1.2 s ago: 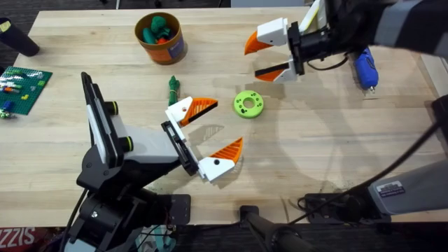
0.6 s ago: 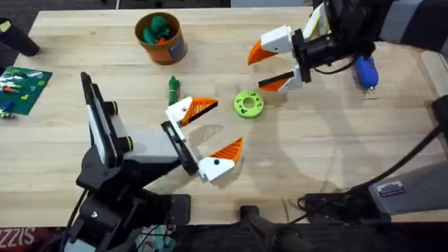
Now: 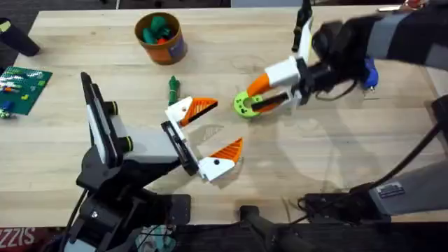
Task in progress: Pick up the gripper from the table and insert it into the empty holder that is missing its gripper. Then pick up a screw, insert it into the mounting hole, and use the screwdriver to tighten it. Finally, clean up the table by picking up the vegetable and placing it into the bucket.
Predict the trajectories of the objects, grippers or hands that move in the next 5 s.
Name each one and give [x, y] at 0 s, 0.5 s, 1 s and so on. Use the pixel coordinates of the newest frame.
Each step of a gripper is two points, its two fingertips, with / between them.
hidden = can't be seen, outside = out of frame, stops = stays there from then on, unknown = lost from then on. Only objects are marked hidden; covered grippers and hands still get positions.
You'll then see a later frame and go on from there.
robot's left gripper: [218, 107]/[242, 139] [218, 107]/[242, 139] [218, 107]/[242, 138] [218, 107]/[241, 138] [218, 107]/[241, 138] [218, 107]/[241, 138] [218, 107]/[241, 138] [217, 106]/[241, 137] [212, 103]/[237, 130] stops
robot's right gripper: [250, 95]/[254, 107] [251, 107]/[250, 111] [218, 82]/[222, 87] [211, 89]/[214, 97] [199, 102]/[202, 108] [200, 103]/[203, 109] [201, 105]/[201, 105] [200, 104]/[200, 104] [193, 102]/[193, 102] stops

